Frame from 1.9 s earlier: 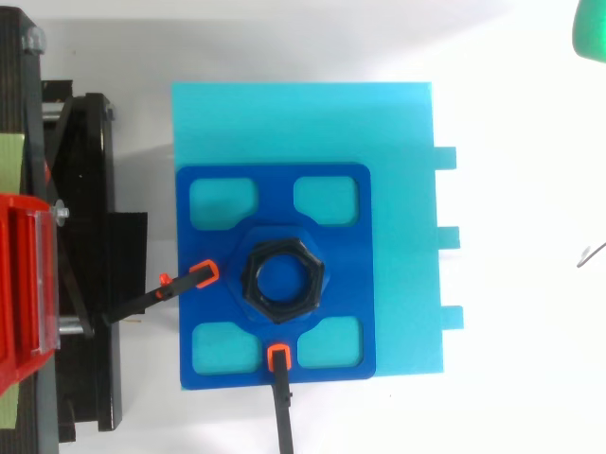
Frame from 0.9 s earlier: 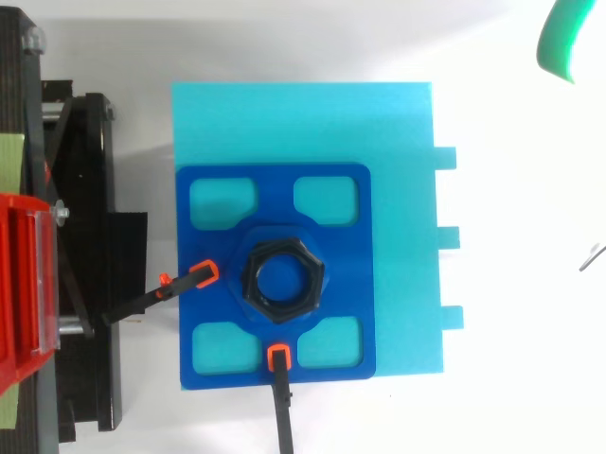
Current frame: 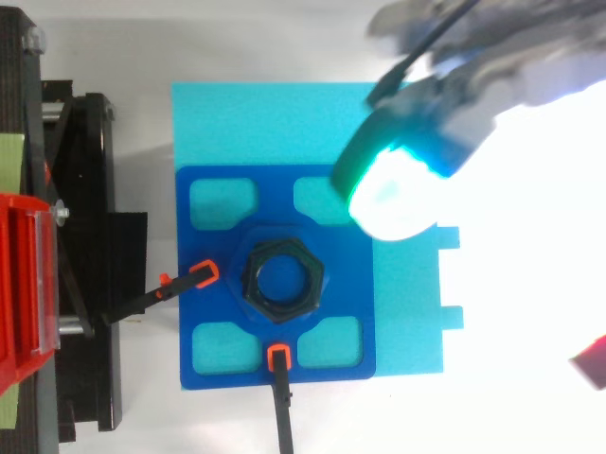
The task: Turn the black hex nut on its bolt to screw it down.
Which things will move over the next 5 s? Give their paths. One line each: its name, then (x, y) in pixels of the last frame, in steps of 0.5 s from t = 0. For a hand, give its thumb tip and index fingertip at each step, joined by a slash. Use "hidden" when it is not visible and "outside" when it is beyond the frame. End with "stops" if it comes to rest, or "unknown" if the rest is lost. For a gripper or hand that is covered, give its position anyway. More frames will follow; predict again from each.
five-fingered robot hand: (559, 397)/(392, 204) (466, 404)/(321, 254) (373, 411)/(249, 303) (294, 419)/(192, 349) (280, 432)/(184, 362) (281, 438)/(189, 369) (273, 436)/(182, 368) (249, 436)/(162, 370) (250, 430)/(166, 361) (257, 436)/(167, 360) (270, 426)/(183, 345)

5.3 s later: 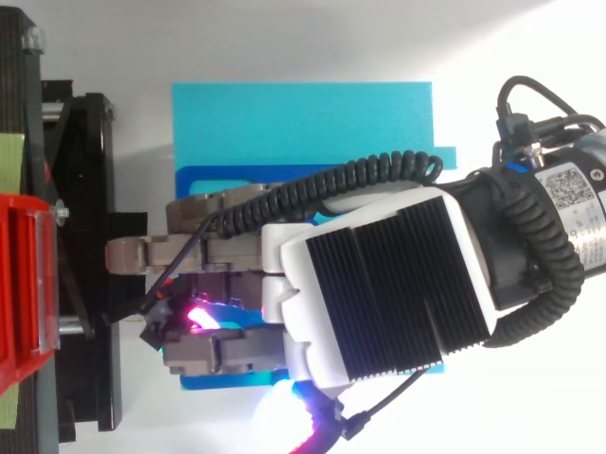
five-fingered robot hand: (279, 417)/(194, 335) (284, 417)/(208, 338) (288, 414)/(218, 336) (288, 407)/(220, 329) (286, 398)/(215, 321) (280, 396)/(209, 320) (283, 397)/(212, 319) (286, 391)/(216, 313) (285, 385)/(217, 309) (292, 364)/(223, 293) (303, 330)/(230, 265)

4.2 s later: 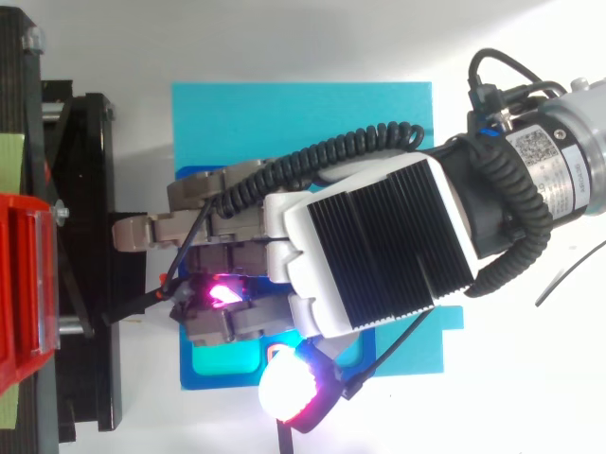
five-fingered robot hand: (285, 384)/(218, 310) (296, 350)/(226, 282) (307, 317)/(234, 254) (302, 324)/(228, 259) (287, 359)/(212, 286) (271, 394)/(197, 312) (278, 422)/(212, 342) (285, 419)/(223, 342) (287, 400)/(228, 326) (297, 369)/(228, 295) (307, 336)/(227, 260)

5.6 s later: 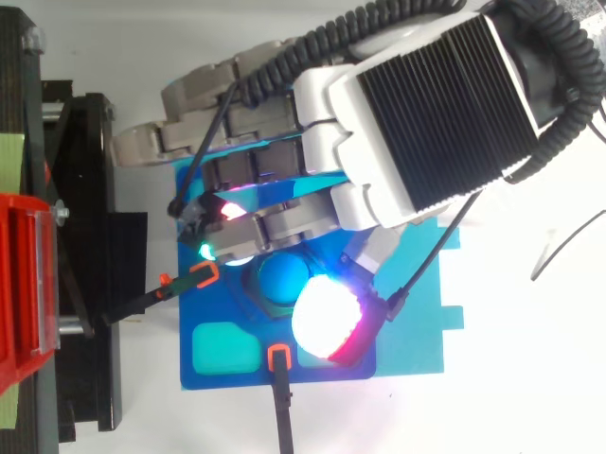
five-fingered robot hand: (322, 316)/(231, 238) (272, 394)/(187, 305) (270, 412)/(192, 329) (269, 425)/(197, 347) (272, 421)/(199, 339) (275, 417)/(201, 332) (279, 408)/(205, 322) (285, 382)/(215, 299) (303, 355)/(224, 270) (328, 327)/(232, 236) (333, 333)/(227, 239)

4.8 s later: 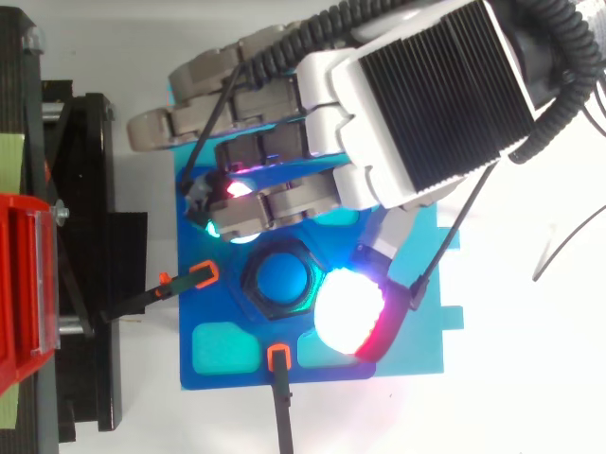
five-fingered robot hand: (344, 310)/(237, 217) (316, 368)/(213, 272) (294, 412)/(196, 314) (299, 401)/(202, 305) (304, 398)/(206, 302) (307, 405)/(212, 311) (313, 379)/(220, 289) (323, 334)/(227, 250) (330, 320)/(228, 235) (314, 383)/(202, 288) (312, 409)/(211, 319)

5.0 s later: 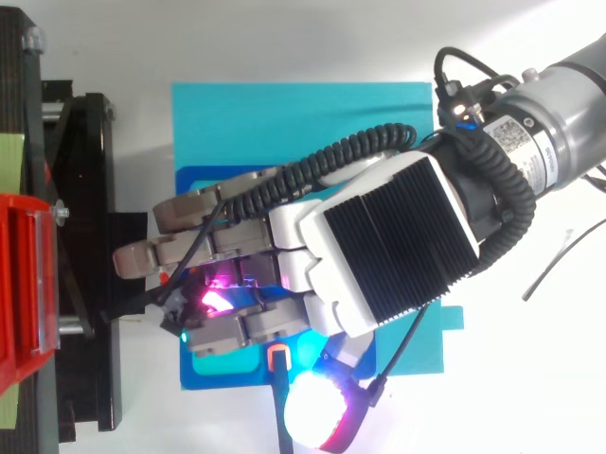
five-fingered robot hand: (312, 409)/(211, 319) (319, 386)/(219, 310) (326, 364)/(227, 301) (335, 337)/(232, 276) (349, 307)/(245, 240) (338, 326)/(212, 239) (307, 413)/(183, 328) (303, 414)/(191, 340) (312, 393)/(208, 323) (321, 367)/(217, 302) (335, 339)/(227, 276)

